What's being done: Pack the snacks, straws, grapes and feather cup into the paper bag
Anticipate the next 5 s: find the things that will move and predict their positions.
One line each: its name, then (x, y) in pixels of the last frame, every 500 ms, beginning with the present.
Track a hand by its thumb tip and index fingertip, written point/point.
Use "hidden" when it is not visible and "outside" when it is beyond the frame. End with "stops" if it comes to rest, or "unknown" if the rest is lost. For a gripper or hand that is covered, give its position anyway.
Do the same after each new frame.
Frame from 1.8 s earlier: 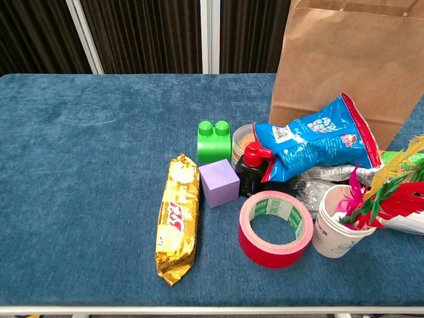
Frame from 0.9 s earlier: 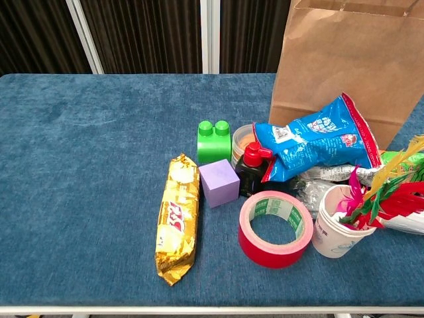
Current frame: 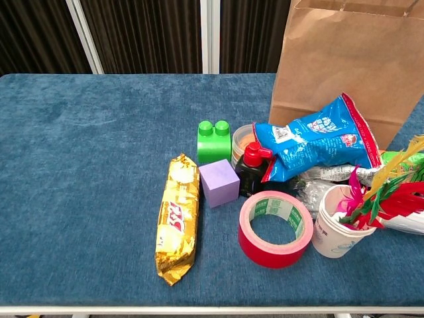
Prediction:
blue snack bag: (318, 140) (318, 140) (318, 140) (318, 141) (318, 142) (318, 145) (317, 138) (305, 89) hidden hidden hidden
colourful feather shuttlecock: (379, 193) (379, 193) (371, 193) (364, 195) (360, 200) (356, 200) (363, 194) (376, 189) stops
right robot hand: outside (423, 146)/(377, 89) (397, 154)/(334, 97) (375, 163)/(301, 106) (374, 170)/(303, 114) (367, 165)/(311, 125) (351, 144)/(329, 120) (343, 100)/(322, 68) outside outside outside

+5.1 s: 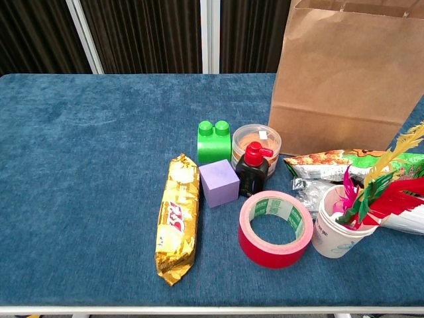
right robot hand: outside outside outside outside outside outside outside (423, 179)/(419, 121) (423, 185)/(403, 133) (411, 192)/(383, 142) (399, 185)/(382, 154)

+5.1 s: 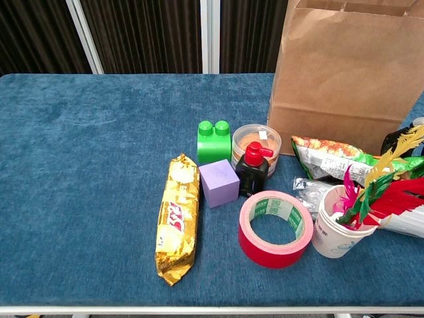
green snack bag: (360, 166) (359, 127) (347, 70) hidden hidden hidden hidden (329, 3) hidden hidden hidden
right robot hand: (397, 183)/(382, 157) (399, 143)/(395, 114) (391, 87)/(391, 50) outside outside outside outside outside outside outside (423, 58)/(407, 1)

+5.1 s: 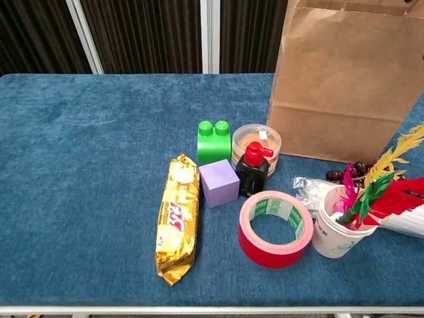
bundle of wrapped white straws: (366, 208) (366, 208) (366, 208) (366, 208) (366, 208) (366, 208) (366, 208) (366, 208) (368, 190) (363, 126) (348, 49)
colourful feather shuttlecock: (376, 189) (376, 189) (376, 189) (376, 189) (376, 189) (376, 189) (376, 189) (376, 189) (382, 203) (380, 192) (380, 191)
right robot hand: (423, 58)/(407, 1) outside (423, 179)/(397, 138) (423, 191)/(392, 146) (423, 186)/(387, 138) (423, 207)/(399, 152) (420, 232)/(395, 171) (407, 238)/(393, 185) (414, 215)/(400, 176) (411, 152)/(402, 109) (393, 80)/(392, 30)

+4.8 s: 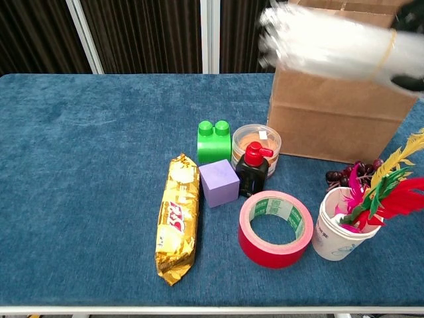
bundle of wrapped white straws: (348, 49) hidden hidden hidden hidden hidden (376, 4) (375, 7) (382, 11) (387, 13) (388, 13)

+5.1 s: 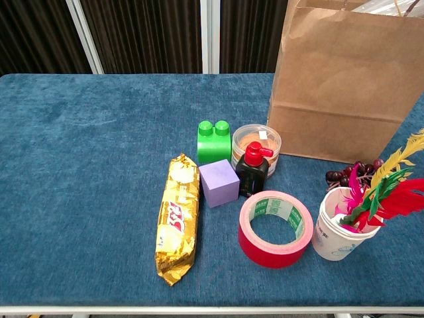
bunch of dark purple grapes: (371, 182) (371, 182) (371, 182) (371, 182) (371, 182) (371, 182) (371, 182) (371, 182) (372, 185) (382, 189) (384, 180)
right robot hand: outside outside (407, 20)/(397, 0) (418, 90)/(399, 41) (423, 189)/(399, 116) (421, 204)/(390, 127) (407, 213)/(370, 140) (392, 217)/(363, 152) (384, 211)/(360, 168) (388, 209)/(366, 172) (391, 193)/(372, 158)

